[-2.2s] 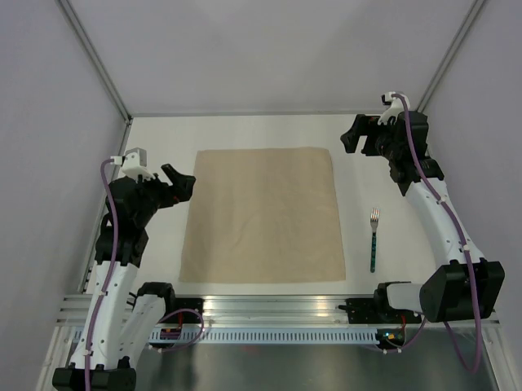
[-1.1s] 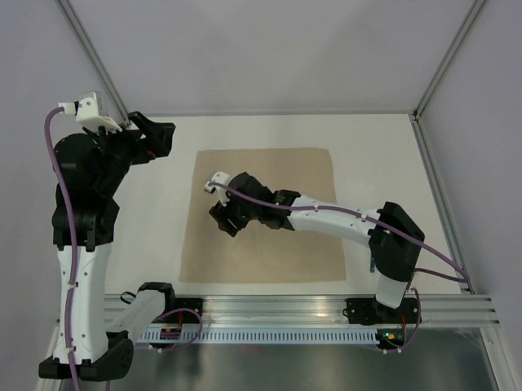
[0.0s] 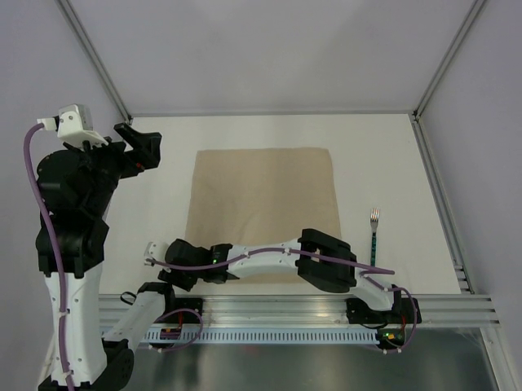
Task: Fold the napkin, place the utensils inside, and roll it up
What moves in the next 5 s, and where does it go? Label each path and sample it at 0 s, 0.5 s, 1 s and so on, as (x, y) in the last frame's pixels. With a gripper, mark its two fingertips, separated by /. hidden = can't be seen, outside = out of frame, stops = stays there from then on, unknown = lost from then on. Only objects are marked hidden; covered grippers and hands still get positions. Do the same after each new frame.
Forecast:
beige cloth napkin: (263, 216) (263, 216) (263, 216) (263, 215) (265, 213) (268, 211) (274, 206) (282, 200) (285, 198) (288, 196) (290, 194)
robot's left gripper: (127, 141)/(158, 133) (126, 144)/(158, 136) (127, 145)/(158, 137) (126, 145)/(158, 136) (126, 144)/(158, 136) (130, 148)/(161, 139) (141, 147)/(170, 140) (146, 146)/(174, 139) (152, 147)/(180, 141) stops
robot's right gripper: (175, 281)/(179, 270) (178, 282)/(182, 272) (179, 279)/(181, 273) (181, 271)/(182, 270) (181, 254)/(181, 254) (186, 232)/(186, 232) (236, 199)/(236, 199) (267, 174)/(267, 174) (294, 159)/(294, 159) (308, 149)/(308, 149) (316, 146)/(316, 146)

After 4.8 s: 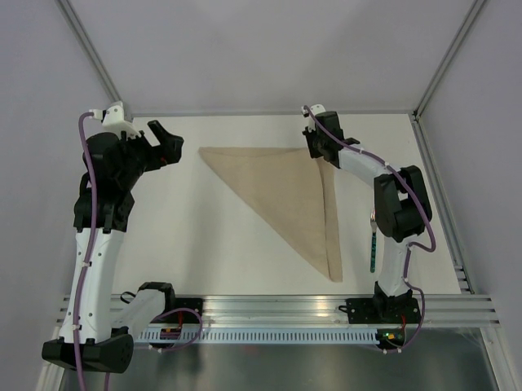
robot's left gripper: (153, 145)/(181, 138) (153, 146)/(181, 139) (154, 146)/(182, 139) (154, 146)/(182, 139) (157, 147)/(184, 141) (160, 151)/(186, 145) (167, 166)/(192, 161) (174, 173)/(198, 171) stops
robot's right gripper: (313, 147)/(313, 147) (320, 143)/(320, 143) (322, 139)/(322, 139) (324, 139)/(324, 139) (325, 141)/(325, 141) (320, 142)/(331, 139) (351, 157)/(365, 155) (366, 204)/(379, 201) (367, 223)/(378, 220) (371, 235)/(381, 232) (372, 238)/(378, 236)

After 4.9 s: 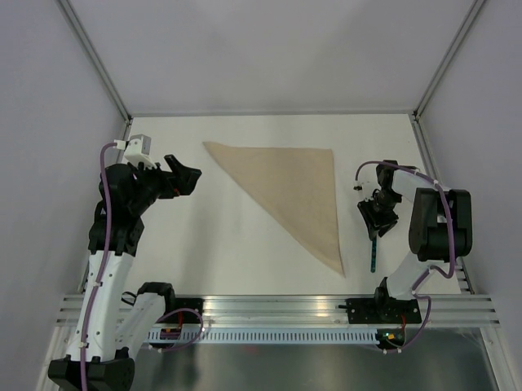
fork with green handle: (374, 240) (378, 235) (374, 206) (334, 192) (294, 185) (270, 200) stops
robot's left gripper: (175, 173)/(199, 171) (176, 173)/(200, 171) (176, 173)/(200, 171) (177, 174)/(201, 171) (172, 159)/(196, 156) (168, 155)/(193, 152) stops
robot's right gripper: (371, 238)/(379, 236) (374, 232)/(375, 231) (372, 203)/(373, 203) (355, 173)/(357, 173) (289, 183)/(290, 182) (264, 198)/(265, 197) stops

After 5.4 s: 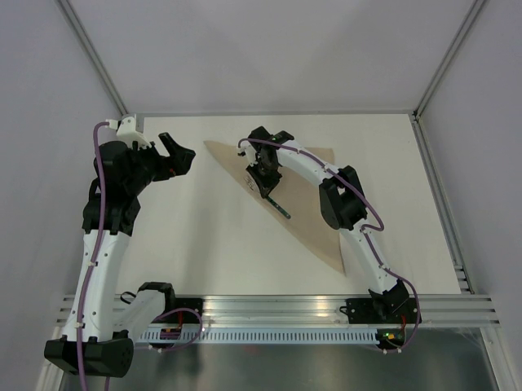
robot's left gripper: (167, 157)/(192, 152) (167, 157)/(192, 152) (168, 156)/(193, 151) (218, 171)/(241, 177) (282, 223)/(297, 247) (311, 249)/(320, 273) (324, 257)/(329, 277) (333, 261)/(337, 280) (337, 263)/(340, 281) (341, 266)/(344, 281) (342, 270)/(343, 278)
robot's right gripper: (264, 195)/(265, 195) (265, 196)/(266, 195) (261, 194)/(269, 188) (308, 137)/(320, 134) (356, 146)/(369, 146) (357, 143)/(370, 144) (358, 143)/(369, 143) (357, 143)/(368, 144) stops

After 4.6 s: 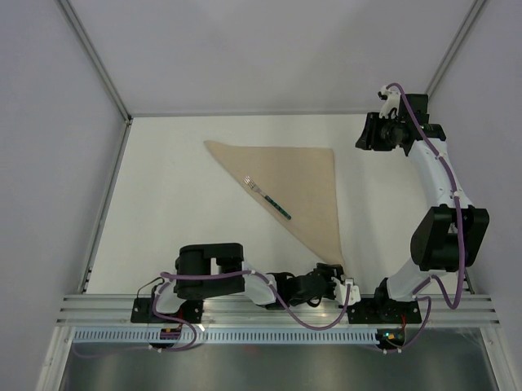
beige cloth napkin: (292, 191) (292, 191) (292, 191) (292, 191) (290, 187) (287, 183) (283, 178) (281, 175) stops
robot's left gripper: (342, 266)/(344, 281) (342, 270)/(344, 278) (342, 272)/(343, 275) (343, 273)/(343, 273) (337, 242)/(337, 242) (316, 209)/(316, 209) (275, 181)/(275, 181) (255, 173)/(255, 173) (251, 171)/(251, 171) (247, 174)/(248, 173) (220, 166)/(233, 159)
robot's right gripper: (357, 144)/(367, 144) (357, 145)/(366, 146) (357, 146)/(365, 146) (357, 147)/(364, 147) (357, 147)/(364, 147) (357, 147)/(364, 147) (352, 148)/(359, 148) (349, 149)/(356, 149) stops

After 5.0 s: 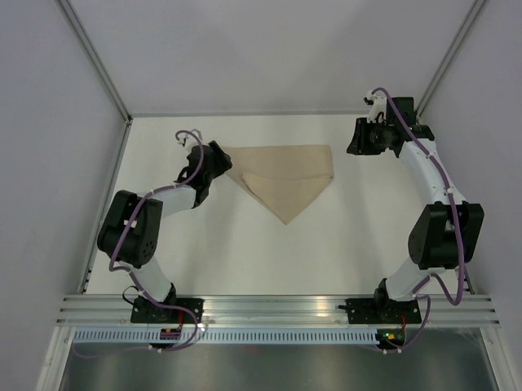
robot's left gripper: (216, 163)/(229, 156) (190, 151)/(199, 142) (200, 156)/(208, 147) (207, 151)/(209, 148) (215, 147)/(215, 147) (234, 146)/(234, 146) (256, 154)/(256, 154) (276, 176)/(276, 176) (277, 189)/(277, 189) (265, 164)/(265, 164) (262, 147)/(262, 147)
robot's right gripper: (348, 150)/(355, 149) (344, 151)/(351, 150) (344, 151)/(350, 150) (344, 152)/(350, 152) (343, 153)/(349, 152) (340, 154)/(346, 153) (322, 167)/(327, 166) (318, 171)/(323, 170) (319, 172)/(324, 170) (318, 179)/(323, 178) (311, 183)/(313, 182)

